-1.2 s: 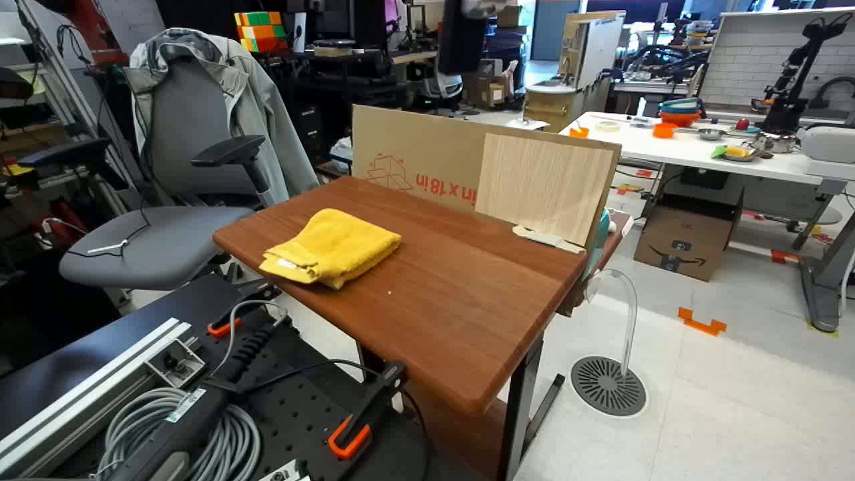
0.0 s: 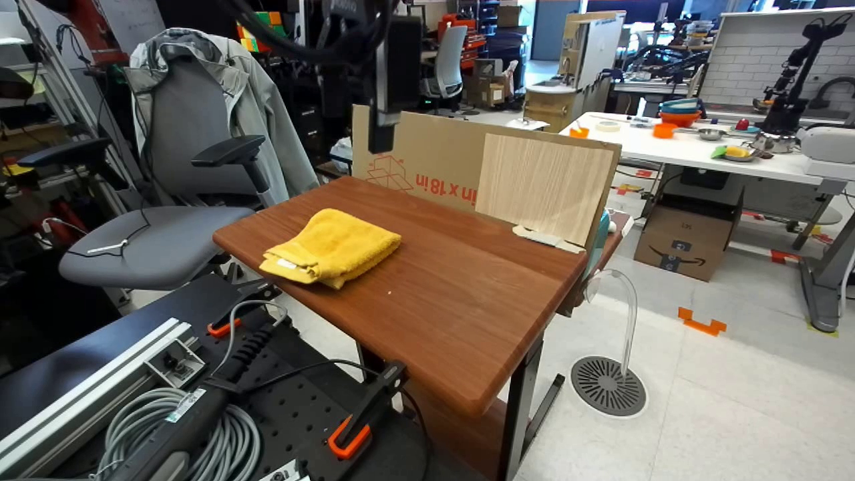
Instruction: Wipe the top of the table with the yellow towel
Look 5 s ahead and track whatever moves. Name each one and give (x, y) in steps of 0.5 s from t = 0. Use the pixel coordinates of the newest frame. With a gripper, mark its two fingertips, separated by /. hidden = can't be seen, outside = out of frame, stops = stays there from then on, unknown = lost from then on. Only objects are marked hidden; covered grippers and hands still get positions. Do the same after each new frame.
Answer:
yellow towel: (331, 249) (331, 249) (331, 249) (331, 249) (331, 249) (335, 254) (351, 262) (411, 275) (465, 287) (435, 279) (377, 252)
gripper: (381, 150)/(337, 118) (334, 196)/(297, 170) (335, 184)/(302, 155) (294, 194)/(269, 167) (336, 257)/(314, 235) (343, 263)/(321, 241) (352, 300)/(331, 276) (429, 294)/(408, 268) (494, 318)/(471, 282) (450, 307)/(429, 275) (390, 266)/(374, 244)

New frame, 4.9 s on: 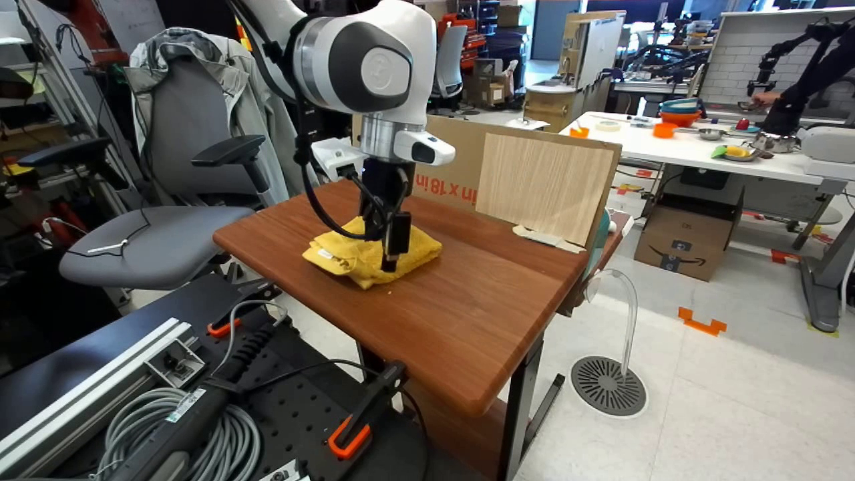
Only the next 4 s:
yellow towel: (373, 250) (404, 268) (435, 287) (435, 298) (328, 270) (302, 234) (350, 210) (405, 225) (429, 255)
gripper: (388, 272)/(371, 248) (435, 255)/(425, 235) (468, 283)/(458, 260) (443, 335)/(432, 303) (333, 290)/(318, 272) (311, 246)/(288, 241) (368, 219)/(351, 213) (424, 234)/(407, 229) (446, 267)/(428, 257)

